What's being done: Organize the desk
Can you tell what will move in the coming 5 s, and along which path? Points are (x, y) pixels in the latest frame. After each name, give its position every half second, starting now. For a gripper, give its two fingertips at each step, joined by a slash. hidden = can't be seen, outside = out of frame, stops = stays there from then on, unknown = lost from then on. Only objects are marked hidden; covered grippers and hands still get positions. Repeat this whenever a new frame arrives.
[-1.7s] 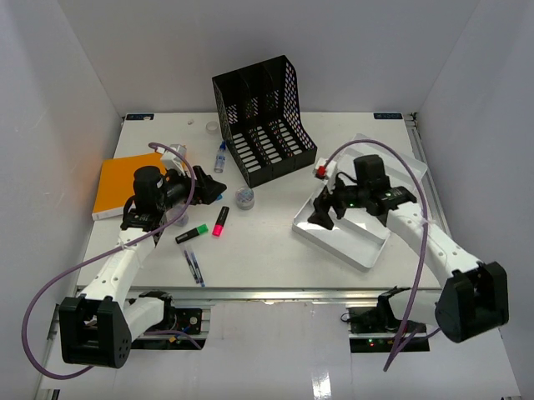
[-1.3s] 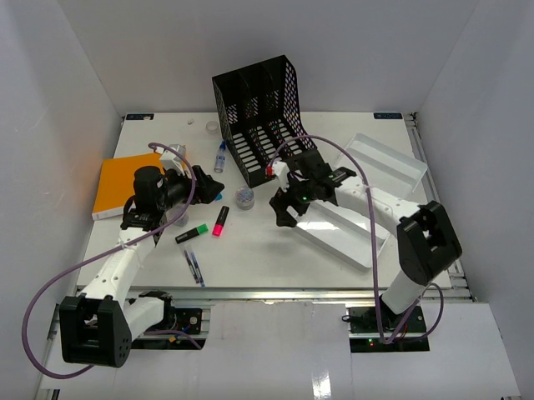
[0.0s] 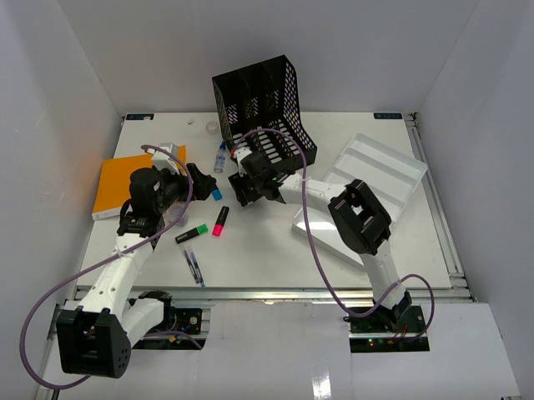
clear jar of paper clips: hidden (334, 148) hidden hidden hidden (364, 145) stops
clear jar of paper clips: (178, 215) (178, 215) (178, 215) (178, 215) (178, 215) hidden hidden (189, 213) (222, 207) (257, 202) (285, 201)
robot's left gripper: (191, 177)/(214, 179) (192, 180)/(214, 181) (193, 180)/(215, 181) (193, 180)/(216, 181) (193, 180)/(215, 181) (173, 215)/(194, 204) (164, 228)/(185, 217) (170, 220)/(187, 213) (189, 210)/(206, 205) (255, 209)/(263, 206) (282, 206)/(287, 201)
robot's right gripper: (239, 199)/(252, 191) (292, 167)/(302, 154) (361, 136)/(377, 133) (359, 140)/(374, 137) (356, 143)/(378, 139) (324, 184)/(336, 166) (323, 208)/(332, 191) (324, 209)/(332, 191) (325, 221)/(327, 201) (309, 251)/(306, 222) (295, 214)/(305, 188)

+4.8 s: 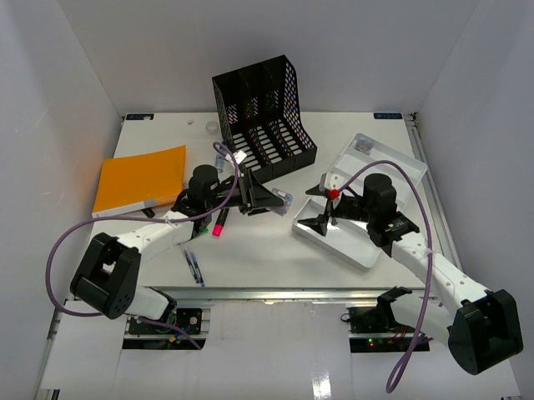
clear jar of paper clips: (280, 202) (291, 200) (297, 197) (303, 193) (320, 182) hidden hidden hidden (380, 153) stops
robot's left gripper: (277, 207)/(283, 202) (289, 207)/(294, 200) (295, 204)/(299, 197) (294, 204)/(299, 196) (266, 176)/(283, 173) (212, 201)/(237, 207) (201, 203)/(228, 209) (200, 203)/(227, 208) (199, 205)/(226, 209) (186, 221)/(210, 213) (185, 212)/(207, 201)
robot's right gripper: (297, 220)/(305, 193) (292, 211)/(301, 184) (290, 211)/(298, 187) (291, 207)/(297, 189) (317, 191)/(328, 176) (366, 152)/(382, 146) (379, 158)/(395, 153) (377, 160)/(398, 154) (362, 156)/(383, 144) (322, 223)/(328, 201) (325, 219)/(331, 196)

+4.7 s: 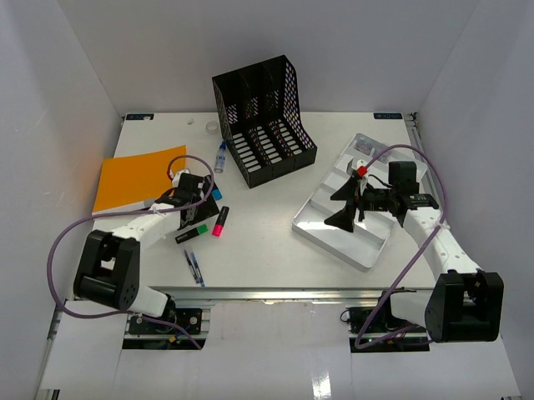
clear jar of small clips: hidden hidden hidden hidden hidden (229, 180) (255, 198) (271, 204) (276, 198) (280, 193) (329, 181)
orange book: (139, 181) (143, 179) (148, 176) (152, 172) stops
robot's left gripper: (188, 221)/(212, 212) (183, 205)/(205, 194) (178, 190)/(200, 179) (178, 184)/(199, 176) (184, 184)/(201, 178) (222, 180)/(235, 174) (258, 203)/(263, 195) (272, 202)/(275, 193) (276, 196)/(278, 188) (277, 193)/(279, 184) (251, 169)/(262, 162)
robot's right gripper: (323, 220)/(329, 198) (325, 219)/(331, 196) (328, 218)/(334, 194) (330, 216)/(337, 193) (331, 217)/(337, 193) (316, 233)/(320, 208) (287, 221)/(292, 196) (276, 200)/(286, 192) (274, 199)/(286, 191) (275, 201)/(283, 195) (318, 191)/(329, 182)

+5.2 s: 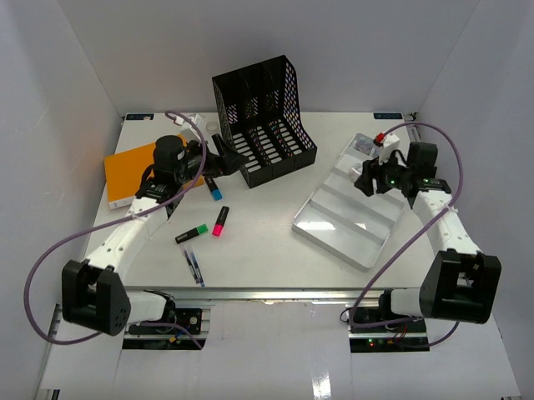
clear jar of small clips: (358, 173) hidden hidden (400, 163) (400, 163) hidden hidden (400, 163) stops
clear tape roll: (212, 127) (212, 127) (212, 127) (212, 127) (212, 127) (212, 127) (212, 127) (212, 127) (212, 127) (211, 135) (212, 142)
robot's left gripper: (230, 161)/(248, 159) (205, 184)/(229, 187) (200, 181)/(225, 185) (200, 182)/(225, 185) (199, 186)/(218, 182) (204, 143)/(213, 135) (202, 133)/(209, 125) (204, 133)/(210, 128) (206, 132)/(208, 130) (206, 139)/(207, 139) (209, 145)/(210, 144)
robot's right gripper: (355, 183)/(370, 175) (400, 158)/(416, 151) (397, 162)/(413, 154) (393, 165)/(415, 153) (316, 224)/(316, 201) (322, 225)/(325, 202) (325, 222)/(329, 197) (329, 219)/(334, 194) (332, 217)/(338, 192) (336, 214)/(343, 190) (336, 214)/(343, 190)

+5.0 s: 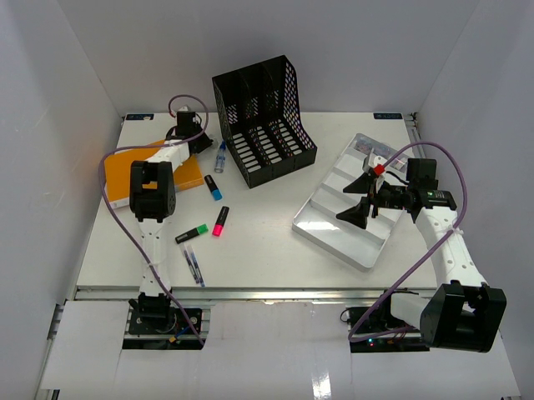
clear tape roll: (212, 142) (212, 146) (214, 146) (215, 146) (216, 147) (214, 148) (256, 150) (334, 153) (358, 160) stops
robot's left gripper: (209, 144)/(210, 144) (207, 152)/(210, 149) (207, 145)/(213, 140) (210, 146)/(216, 141) (212, 148)/(216, 146) (209, 150)/(209, 150) (231, 146)/(231, 146) (328, 150)/(328, 150) (354, 160)/(354, 160) (348, 154)/(348, 154) (343, 156)/(356, 159)
robot's right gripper: (336, 214)/(343, 190) (336, 214)/(343, 190) (336, 214)/(343, 190) (336, 214)/(343, 191) (336, 214)/(343, 191) (337, 213)/(344, 190) (343, 210)/(352, 187) (370, 198)/(388, 181) (379, 195)/(399, 181) stops

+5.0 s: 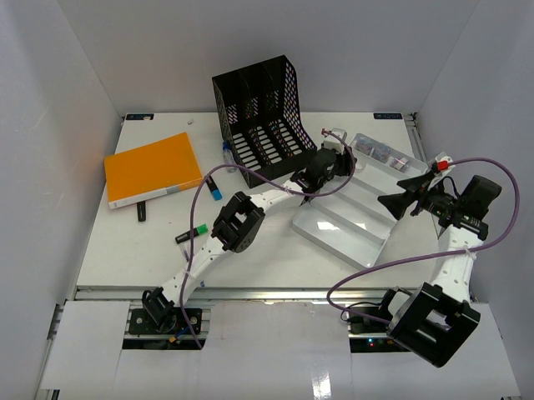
small clear bottle with blue cap: (229, 157) (229, 157) (229, 157) hidden hidden (229, 157) (229, 157) hidden hidden (250, 199) (244, 204)
robot's left gripper: (343, 155)/(356, 159) (309, 126)/(329, 133) (188, 188)/(214, 189) (140, 193)/(170, 187) stops
robot's right gripper: (379, 196)/(397, 182) (364, 209)/(378, 189) (270, 215)/(276, 192) (213, 180)/(226, 162) (220, 166)/(233, 153) (226, 168)/(238, 156) (229, 172)/(239, 163) (231, 171)/(238, 166) (243, 189)/(250, 183) (257, 215)/(264, 208) (251, 215)/(259, 206)

